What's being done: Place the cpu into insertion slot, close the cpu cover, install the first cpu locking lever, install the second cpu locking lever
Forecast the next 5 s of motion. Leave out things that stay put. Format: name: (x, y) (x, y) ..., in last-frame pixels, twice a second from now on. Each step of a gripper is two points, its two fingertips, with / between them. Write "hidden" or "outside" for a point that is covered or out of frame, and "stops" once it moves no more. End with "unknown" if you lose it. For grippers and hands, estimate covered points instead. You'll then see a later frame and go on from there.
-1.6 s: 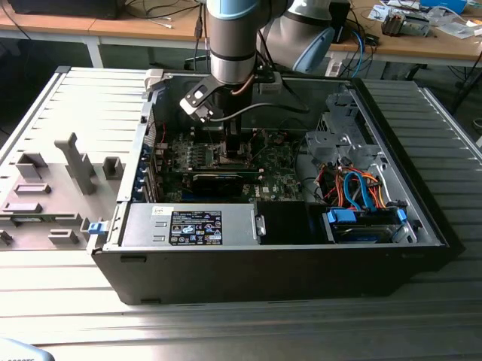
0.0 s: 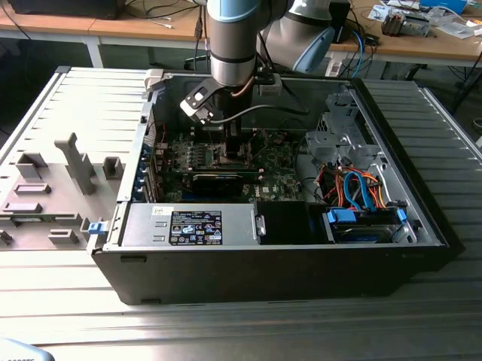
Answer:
gripper: (233, 159)/(232, 145) (233, 159)/(232, 145) (233, 159)/(232, 145) (233, 160)/(232, 146) (232, 162)/(231, 148) (232, 164)/(231, 150) (232, 165)/(231, 149) (232, 159)/(231, 143) (232, 157)/(231, 146) (231, 156)/(231, 153) (231, 156)/(231, 156)

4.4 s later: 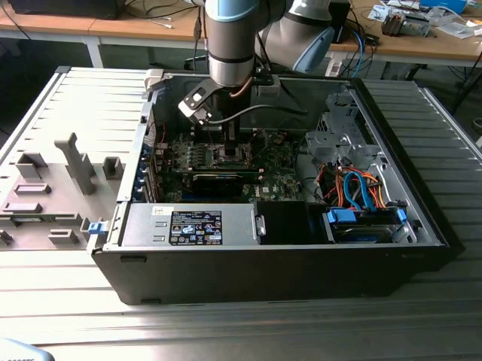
gripper: (232, 157)/(231, 152) (231, 156)/(231, 156) (232, 157)/(232, 157) (233, 156)/(233, 156) (234, 150)/(234, 150) (234, 141)/(234, 141) (235, 132)/(235, 131) (235, 129)/(235, 129) stops

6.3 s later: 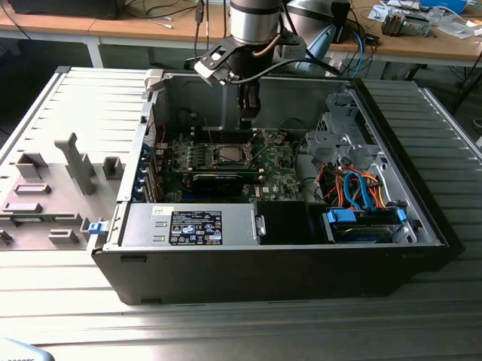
gripper: (244, 129)/(244, 129) (247, 129)/(247, 129) (249, 129)/(249, 129) (252, 129)/(252, 129) (254, 129)/(254, 129) (257, 129)/(257, 129) (260, 129)/(260, 129) (263, 129)/(263, 129) (265, 129)/(265, 129) (267, 130)/(267, 130) (270, 130)/(270, 130)

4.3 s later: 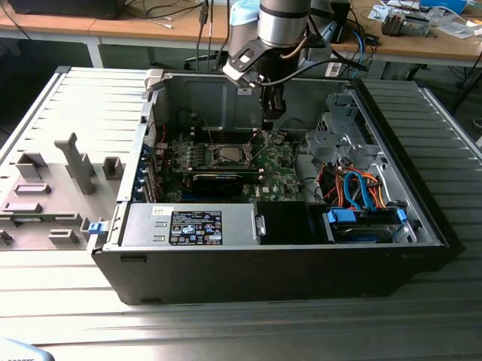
gripper: (266, 130)/(266, 129) (269, 130)/(269, 130) (272, 130)/(272, 130) (275, 131)/(275, 131) (278, 132)/(278, 132) (278, 135)/(278, 134) (277, 137)/(277, 137) (277, 138)/(277, 138) (276, 140)/(276, 139) (275, 140)/(275, 139) (272, 139)/(272, 139)

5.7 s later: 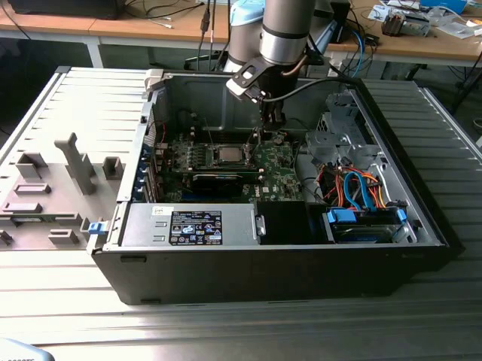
metal CPU socket cover: (253, 144) (251, 144) (250, 144) (248, 144) (243, 147) (231, 154) stops
gripper: (267, 139)/(267, 139) (264, 139)/(264, 139) (262, 139)/(262, 139) (259, 139)/(259, 139) (257, 139)/(257, 139) (255, 139)/(255, 139) (252, 139)/(252, 139) (250, 140)/(250, 140) (249, 140)/(248, 140) stops

